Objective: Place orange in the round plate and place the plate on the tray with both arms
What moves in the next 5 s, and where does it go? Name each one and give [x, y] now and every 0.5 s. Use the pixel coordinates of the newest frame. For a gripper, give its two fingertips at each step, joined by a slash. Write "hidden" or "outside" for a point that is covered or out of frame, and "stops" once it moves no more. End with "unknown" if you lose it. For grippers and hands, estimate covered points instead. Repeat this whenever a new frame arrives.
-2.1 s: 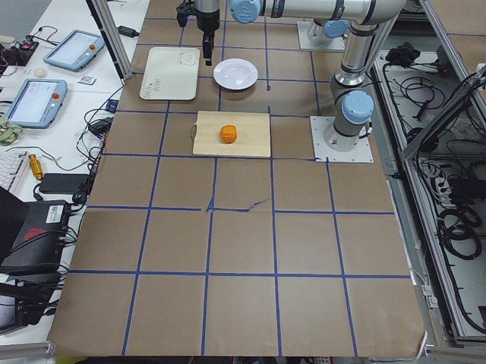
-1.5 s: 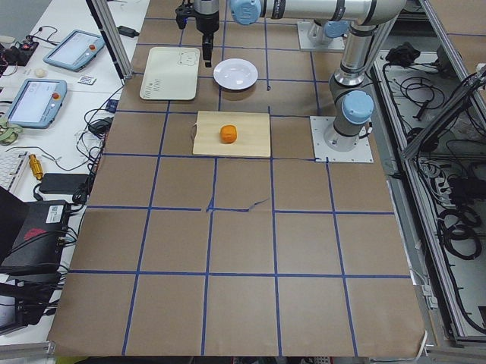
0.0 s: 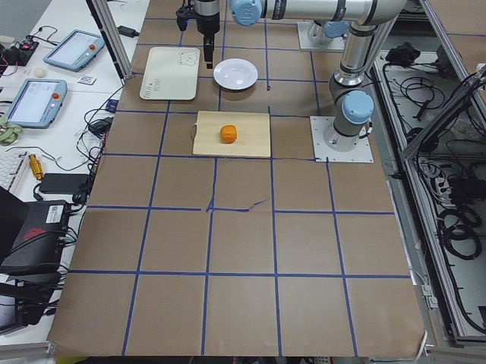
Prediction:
orange: [229, 134] [229, 134] [229, 134] [229, 134] [229, 134] [229, 134] [229, 134] [229, 134] [226, 123] [221, 101] [216, 80]
robot's left gripper: [210, 68]/[211, 53] [211, 69]/[212, 54] [211, 69]/[212, 54] [216, 85]/[215, 69] [221, 114]/[217, 98] [224, 133]/[222, 117] [227, 139]/[227, 123] [228, 142]/[228, 127] [225, 139]/[225, 126] [214, 117]/[211, 105] [212, 88]/[209, 77]

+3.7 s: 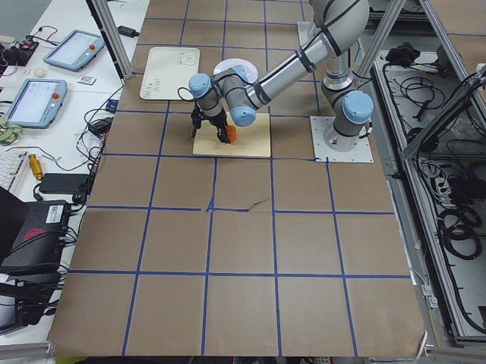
orange: [229, 134] [224, 113] [219, 91] [218, 74] [230, 70] [232, 74] [232, 74] hidden hidden [232, 74] [232, 74]
robot's left gripper: [228, 142]/[228, 129] [221, 133]/[220, 120] [209, 100]/[207, 89] [217, 80]/[214, 69] [229, 76]/[228, 65] [230, 76]/[229, 62] [217, 81]/[215, 67] [206, 96]/[203, 82] [203, 104]/[197, 89] [201, 109]/[194, 93] [202, 104]/[197, 88]
robot's right gripper: outside outside outside outside outside outside [220, 13]/[221, 4] [230, 43]/[231, 37] [235, 62]/[236, 59] [236, 68]/[238, 64] [237, 69]/[239, 66]

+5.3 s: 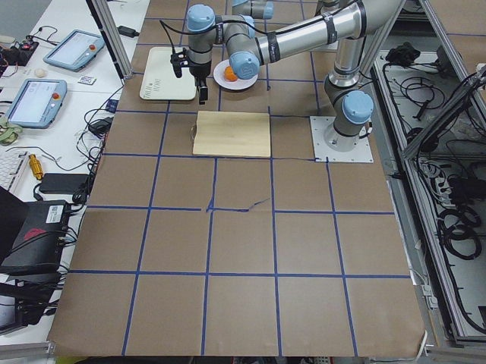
orange: [232, 74] [231, 74] [229, 75] [215, 71] [201, 67] [188, 65] [180, 67] [171, 70] stops
white round plate: [235, 74] [234, 75] [232, 75] [218, 70] [204, 66] [192, 64] [183, 65] [175, 67] [171, 68] stops
robot's left gripper: [202, 103]/[198, 87] [204, 105]/[201, 88] [205, 105]/[202, 88] [205, 105]/[202, 88] [204, 102]/[201, 85] [204, 95]/[202, 78] [206, 87]/[207, 71] [208, 85]/[209, 68] stops
robot's right gripper: [237, 70]/[239, 67] [238, 71]/[239, 70] [235, 69]/[236, 69] [229, 65]/[229, 65] [217, 57]/[217, 57] [185, 55]/[186, 55] [175, 60]/[175, 60] [177, 61]/[178, 61] [173, 47]/[178, 45] [181, 21]/[185, 15] outside

